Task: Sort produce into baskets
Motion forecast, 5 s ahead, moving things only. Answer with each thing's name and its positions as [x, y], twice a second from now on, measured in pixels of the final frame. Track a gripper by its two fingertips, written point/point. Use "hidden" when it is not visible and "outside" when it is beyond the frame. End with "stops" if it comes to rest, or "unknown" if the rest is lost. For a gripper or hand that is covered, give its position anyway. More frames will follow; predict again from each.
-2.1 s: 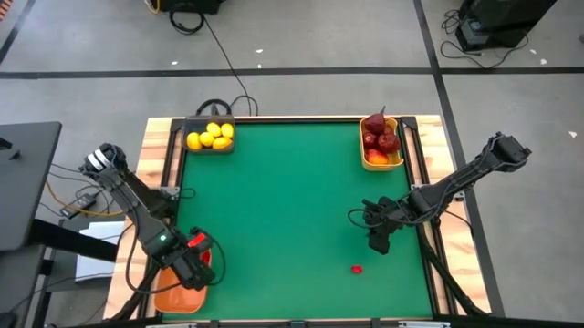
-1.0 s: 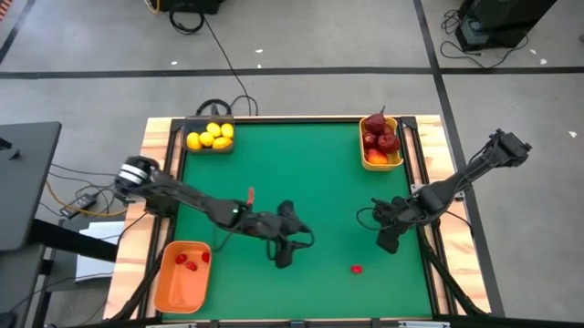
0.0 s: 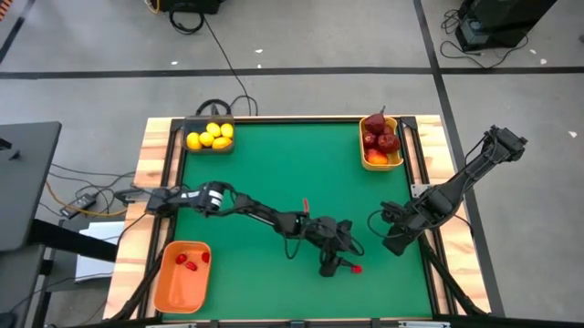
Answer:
small red tomato: [357, 269] [358, 269] [360, 269] [362, 268] [362, 267] [363, 263] [364, 254] hidden hidden hidden hidden
robot's left gripper: [359, 255]/[355, 267] [358, 264]/[355, 275] [356, 267]/[356, 267] [362, 258]/[358, 273] [372, 263]/[367, 278] [371, 264]/[369, 271] [357, 252]/[355, 258] [294, 235]/[293, 242] [250, 248]/[250, 255] [209, 252]/[210, 258] [192, 261]/[193, 268]
robot's right gripper: [390, 239]/[392, 235] [392, 242]/[395, 238] [392, 243]/[395, 239] [393, 245]/[396, 241] [398, 251]/[402, 247] [397, 249]/[400, 245] [393, 237]/[397, 234] [386, 230]/[389, 227] [381, 227]/[385, 223] [376, 226]/[379, 223] [368, 216]/[371, 213]

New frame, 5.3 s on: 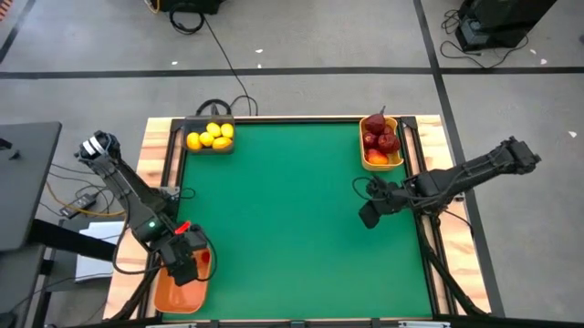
robot's left gripper: [192, 255]/[195, 267] [203, 250]/[206, 265] [240, 213]/[243, 225] [243, 170]/[244, 175] [249, 165]/[249, 165] [248, 169]/[248, 169] [246, 176]/[246, 176] [230, 180]/[230, 180] [230, 189]/[230, 189] [221, 190]/[221, 190] [225, 190]/[225, 190]
robot's right gripper: [361, 211]/[364, 208] [347, 210]/[349, 207] [331, 192]/[331, 189] [357, 172]/[357, 172] [375, 167]/[375, 167] [376, 173]/[376, 173] [373, 181]/[373, 181] [374, 179]/[374, 179] [374, 174]/[373, 174] [368, 176]/[368, 175] [377, 175]/[376, 174]

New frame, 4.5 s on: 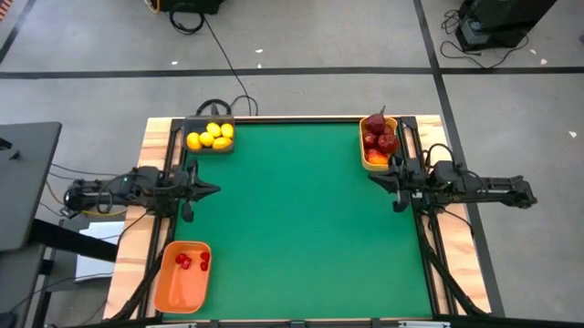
robot's right gripper: [368, 176]/[368, 175] [377, 175]/[376, 174] [371, 181]/[371, 181] [365, 187]/[365, 187] stops

